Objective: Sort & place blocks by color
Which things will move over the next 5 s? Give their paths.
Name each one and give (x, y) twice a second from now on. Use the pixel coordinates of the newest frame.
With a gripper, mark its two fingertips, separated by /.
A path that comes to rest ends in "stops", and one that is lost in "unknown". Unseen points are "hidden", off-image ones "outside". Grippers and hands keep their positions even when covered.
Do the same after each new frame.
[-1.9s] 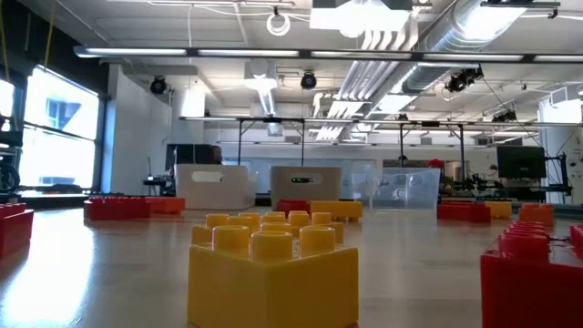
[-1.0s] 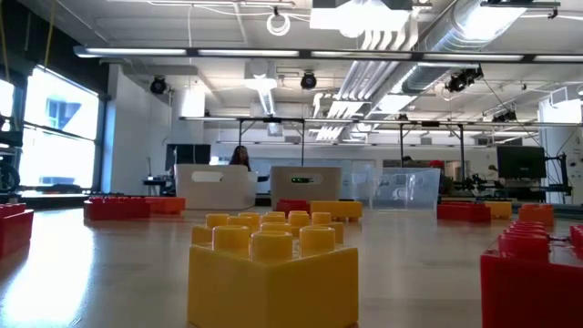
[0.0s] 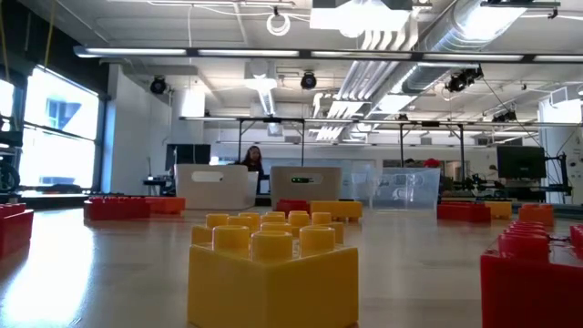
orange block: (117, 206) (117, 206) (117, 206) (117, 206) (117, 206) (117, 206) (117, 206) (117, 206) (119, 196) (141, 167) (187, 133)
robot's left gripper: outside (176, 21)/(177, 14) (159, 86)/(159, 80) (147, 124)/(144, 118) (133, 161)/(128, 159) (123, 182)/(117, 186) (114, 200)/(106, 207) (109, 208)/(104, 213) (113, 201)/(110, 205) (126, 169)/(126, 172) (193, 133)/(196, 133)

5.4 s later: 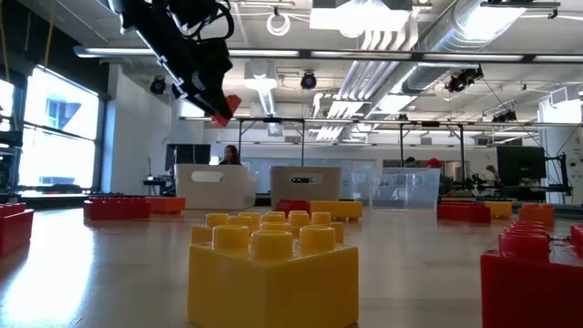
orange block: (226, 111) (224, 142) (221, 165) (220, 168) hidden hidden hidden hidden hidden hidden hidden
robot's left gripper: (224, 117)/(229, 116) (221, 145)/(227, 146) (217, 167)/(222, 168) (215, 169)/(223, 171) (219, 154)/(229, 155) (226, 111)/(235, 106) (223, 107)/(231, 99) (215, 112)/(224, 104) stops
robot's right gripper: outside outside outside outside outside (397, 13)/(393, 21) (370, 60)/(368, 69) (347, 112)/(343, 116) (343, 177)/(337, 174) (344, 223)/(338, 215) (342, 222)/(340, 219)

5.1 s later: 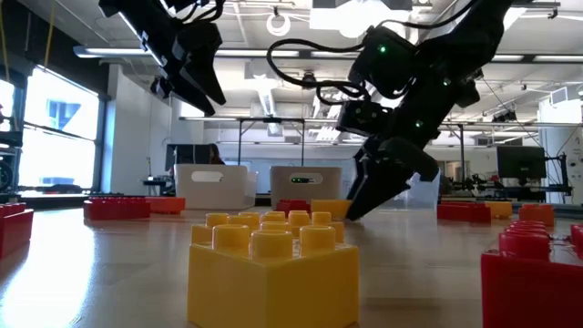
yellow block: (337, 210) (354, 144) (370, 103) hidden hidden (389, 203) stops
robot's left gripper: (215, 113)/(223, 105) (214, 113)/(222, 106) (217, 110)/(223, 102) (217, 108)/(223, 100) (217, 103)/(219, 93) (206, 85)/(188, 69) (181, 60)/(137, 44) (136, 76)/(64, 60) (90, 133)/outside (52, 191)/outside (53, 254)/outside
robot's right gripper: (346, 218)/(343, 215) (356, 141)/(357, 139) (384, 116)/(390, 112) (382, 156)/(390, 155) (387, 182)/(395, 181) (382, 175)/(396, 175) (376, 137)/(389, 141) stops

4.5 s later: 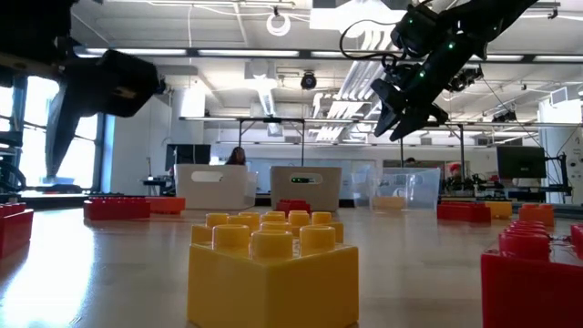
red block: (11, 231) (19, 232) (36, 229) (107, 200) (225, 142) (292, 104) (290, 87) (289, 89) (290, 110) (292, 137) (292, 137)
robot's left gripper: (52, 191)/outside (53, 254)/outside (33, 261)/outside (119, 215)/(90, 220) (228, 155)/(219, 159) (287, 116)/(287, 119) (289, 93)/(294, 94) (285, 99)/(289, 97) (288, 121)/(292, 119) (288, 145)/(293, 143) (287, 146)/(292, 144)
robot's right gripper: (375, 136)/(389, 140) (375, 136)/(389, 140) (373, 136)/(386, 141) (369, 114)/(379, 122) (372, 80)/(379, 91) (377, 86)/(382, 95) (377, 99)/(384, 102) (368, 104)/(372, 100) (369, 105)/(376, 104) (376, 113)/(387, 117) (396, 128)/(412, 134)

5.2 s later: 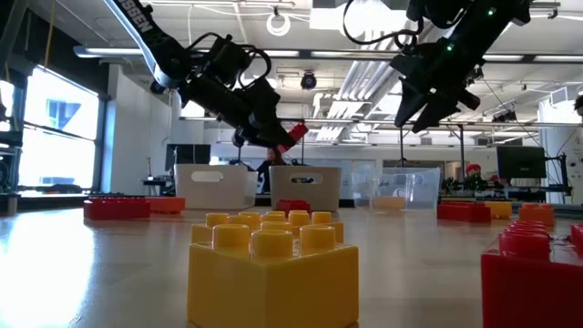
red block: (292, 138) (289, 147) (291, 153) hidden hidden hidden hidden hidden hidden hidden hidden
robot's left gripper: (288, 147)/(293, 144) (283, 155)/(288, 152) (283, 164)/(289, 162) (284, 151)/(294, 147) (272, 112)/(280, 106) (267, 95)/(274, 88) stops
robot's right gripper: (396, 127)/(412, 132) (396, 127)/(411, 132) (396, 127)/(411, 132) (396, 127)/(411, 132) (413, 124)/(423, 135) (418, 114)/(423, 127) (441, 134)/(462, 144) (449, 134)/(472, 146) (462, 148)/(492, 154) (476, 159)/(509, 161) (493, 180)/(527, 181)

